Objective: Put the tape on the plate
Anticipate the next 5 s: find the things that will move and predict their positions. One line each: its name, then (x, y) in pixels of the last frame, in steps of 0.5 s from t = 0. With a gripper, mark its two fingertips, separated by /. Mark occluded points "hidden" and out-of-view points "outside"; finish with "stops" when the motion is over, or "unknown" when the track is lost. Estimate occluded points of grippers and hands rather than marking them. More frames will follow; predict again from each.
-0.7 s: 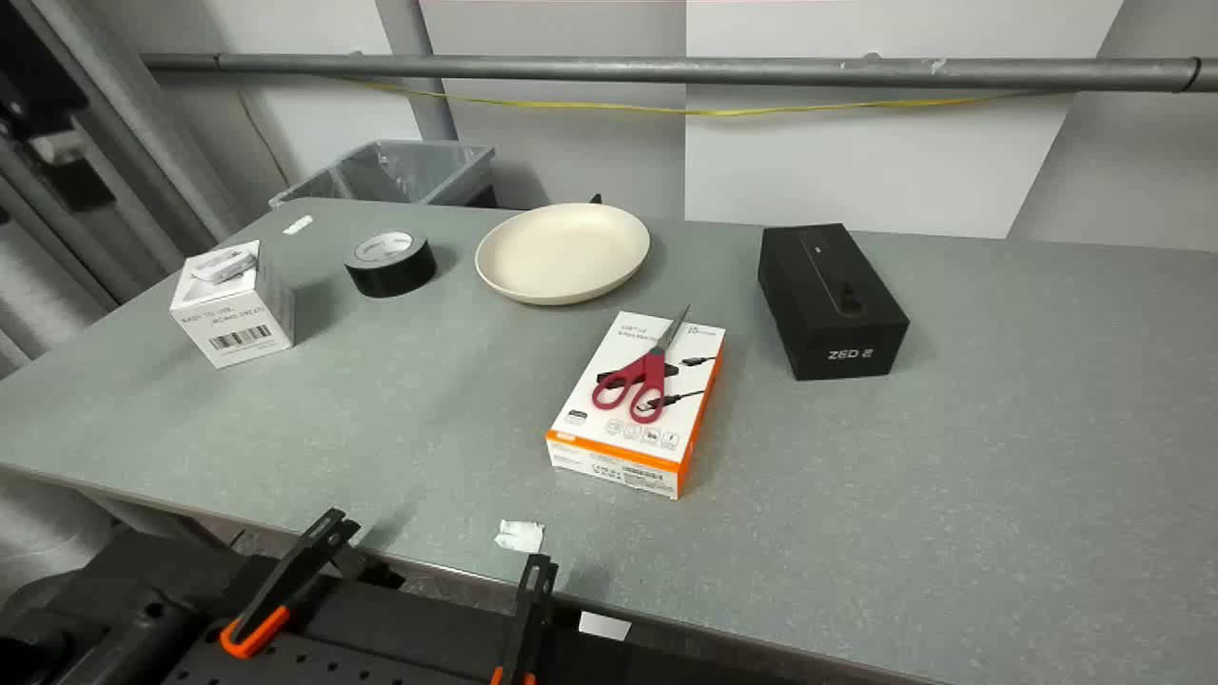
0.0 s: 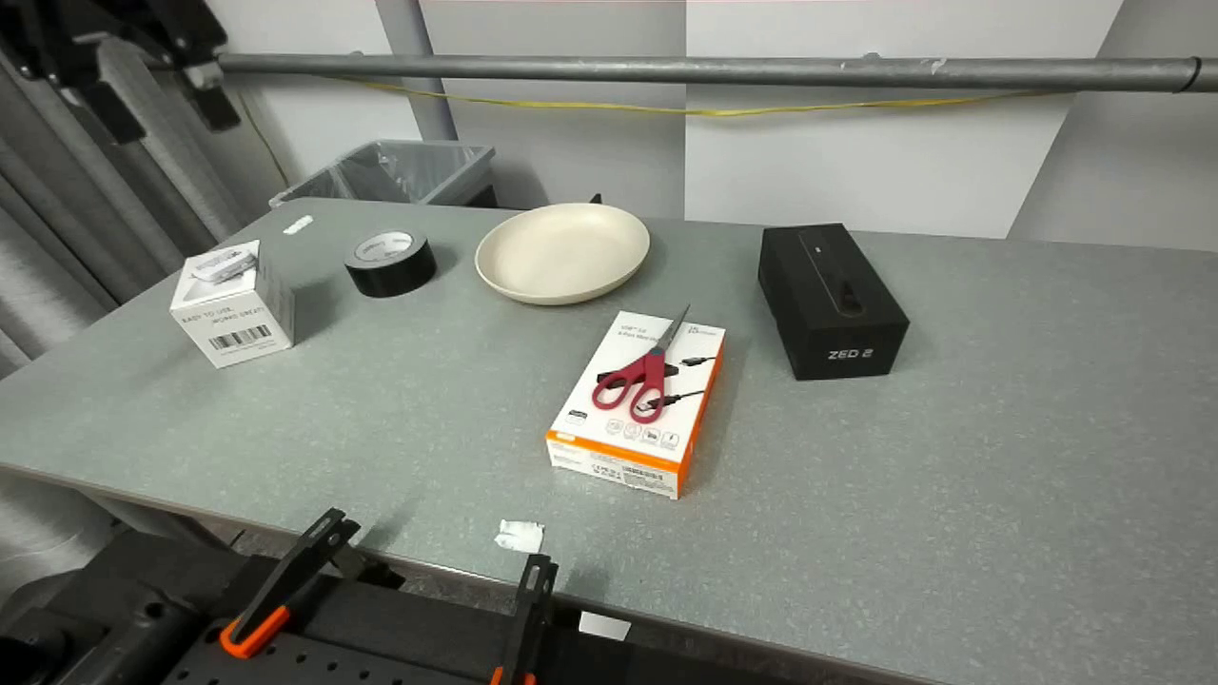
black tape roll: (390, 264) (390, 264) (390, 264) (390, 264) (390, 264) (390, 264) (390, 261) (390, 259) (418, 248) (486, 227) (547, 227)
robot gripper: (131, 139)/(225, 126) (178, 146)/(265, 140) (225, 152)/(304, 154) (271, 176)/(342, 179) (317, 200)/(379, 203) (358, 221)/(411, 225) (376, 233)/(419, 239) (394, 246)/(427, 253) (432, 246)/(458, 252) (498, 227)/(524, 231) (555, 229)/(580, 233)

